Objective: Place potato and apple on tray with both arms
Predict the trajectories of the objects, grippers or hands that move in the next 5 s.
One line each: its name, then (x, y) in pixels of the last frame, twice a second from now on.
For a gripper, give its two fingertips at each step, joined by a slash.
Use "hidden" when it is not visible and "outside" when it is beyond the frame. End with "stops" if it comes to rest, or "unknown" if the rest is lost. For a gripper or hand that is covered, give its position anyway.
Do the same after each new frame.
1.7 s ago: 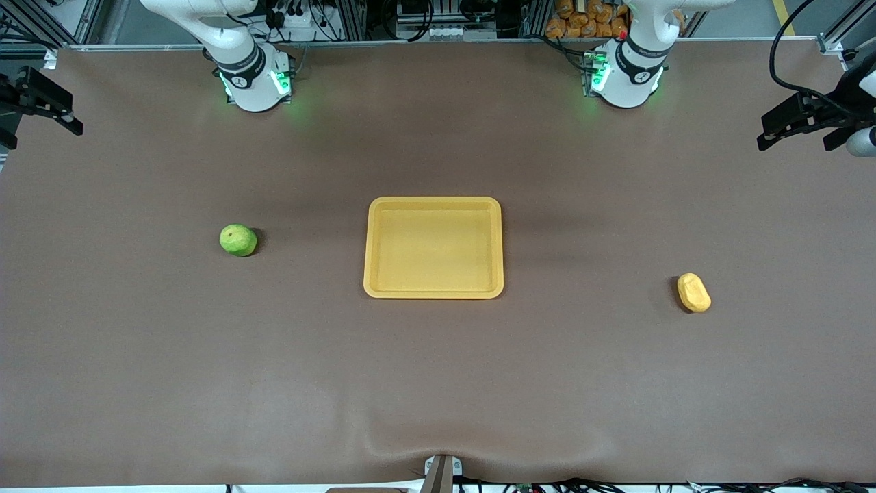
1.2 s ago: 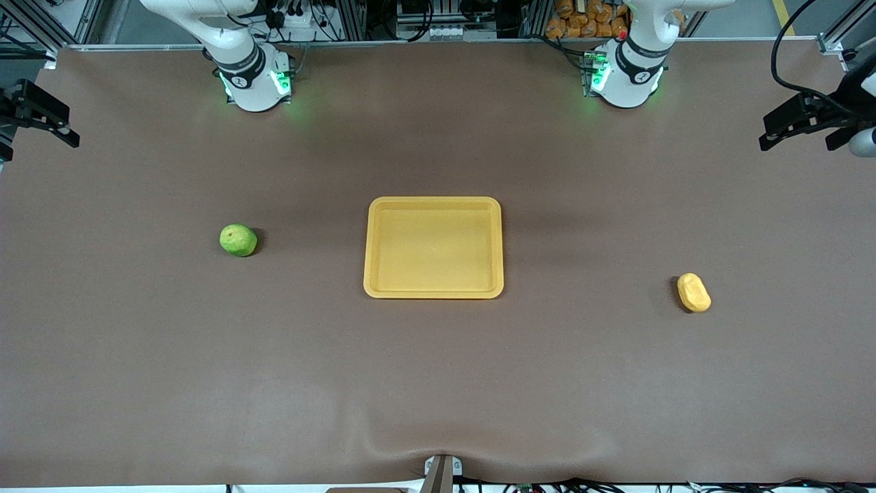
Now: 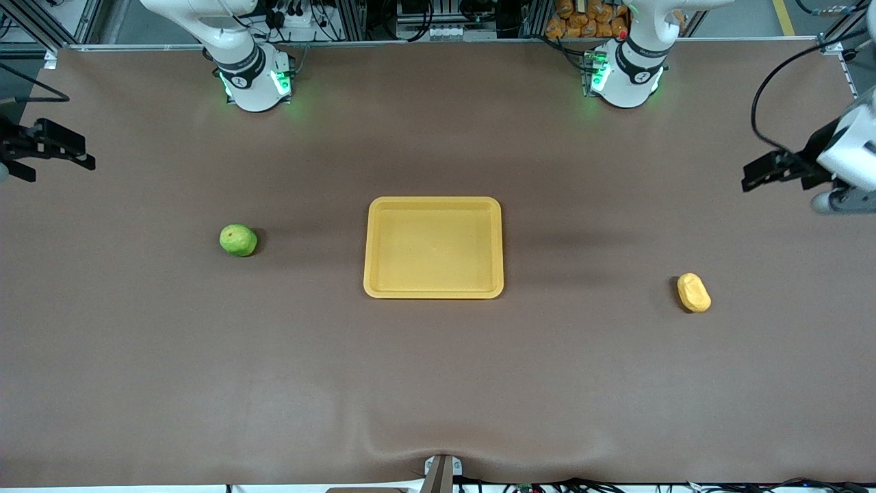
yellow potato: (694, 292) (694, 292) (694, 292) (694, 292) (694, 292) (694, 293) (691, 295) (649, 302) (579, 302) (515, 284) (485, 262)
robot's left gripper: (750, 191)/(807, 188) (717, 238)/(766, 235) (692, 274)/(733, 270) (675, 291)/(711, 286) (684, 292)/(717, 285) (684, 293)/(715, 285) (687, 295)/(707, 290) (657, 302)/(678, 300) (575, 303)/(596, 305) (488, 287)/(509, 288) (470, 263)/(491, 263)
robot's right gripper: (38, 177)/(93, 165) (52, 193)/(103, 183) (72, 208)/(119, 200) (88, 221)/(132, 213) (113, 232)/(153, 229) (147, 238)/(184, 236) (170, 243)/(205, 242) (196, 243)/(230, 245) (213, 238)/(245, 242) (216, 237)/(248, 242) (223, 238)/(249, 241)

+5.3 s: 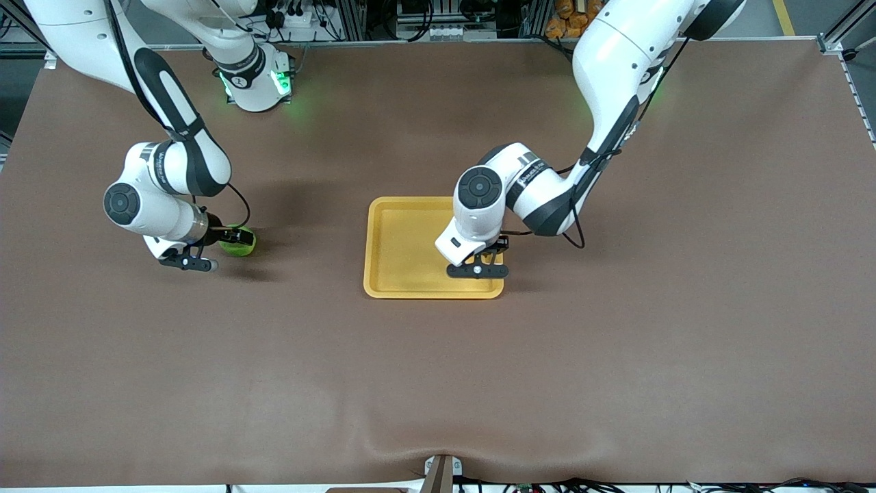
green apple: (238, 240) (244, 238) (245, 237) (263, 235) (284, 233) (314, 231) (349, 233) (382, 236) (393, 241) stops
robot's left gripper: (467, 256)/(487, 256) (470, 255)/(489, 255) (476, 254)/(495, 254) (479, 253)/(498, 253) (470, 254)/(506, 252) (480, 260)/(518, 255) (516, 255)/(560, 246) (593, 234)/(642, 221) (680, 212)/(735, 203) (749, 191)/(811, 188) (753, 183)/(816, 181)
robot's right gripper: (223, 238)/(249, 241) (229, 236)/(256, 239) (229, 234)/(257, 238) (247, 232)/(276, 238) (269, 228)/(298, 238) (300, 223)/(327, 235) (343, 224)/(369, 239) (376, 226)/(399, 243) (382, 232)/(404, 248) (382, 235)/(408, 255) (371, 238)/(399, 260)

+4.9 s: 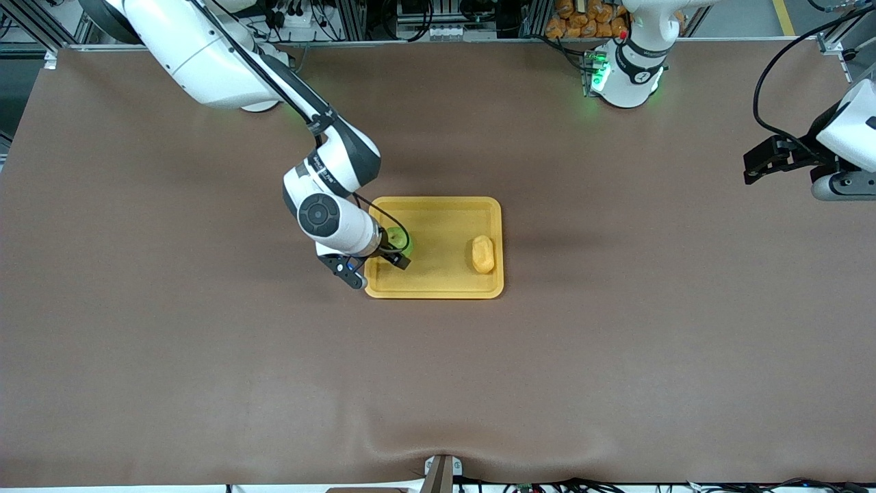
robot's left gripper: (753, 183)/(816, 181) (752, 183)/(814, 181) (749, 181)/(811, 180) (749, 171)/(812, 169) (745, 170)/(808, 169) (745, 170)/(808, 169) (733, 168)/(794, 169) (724, 167)/(785, 168) (726, 167)/(787, 168) (730, 164)/(792, 165) (733, 160)/(795, 160)
robot's right gripper: (376, 239)/(403, 260) (349, 238)/(377, 263) (318, 232)/(350, 259) (266, 231)/(306, 255) (203, 223)/(250, 243) (153, 211)/(204, 227) (98, 193)/(152, 205) (73, 184)/(129, 194) (31, 156)/(91, 164) (14, 144)/(74, 147) (12, 144)/(72, 146)

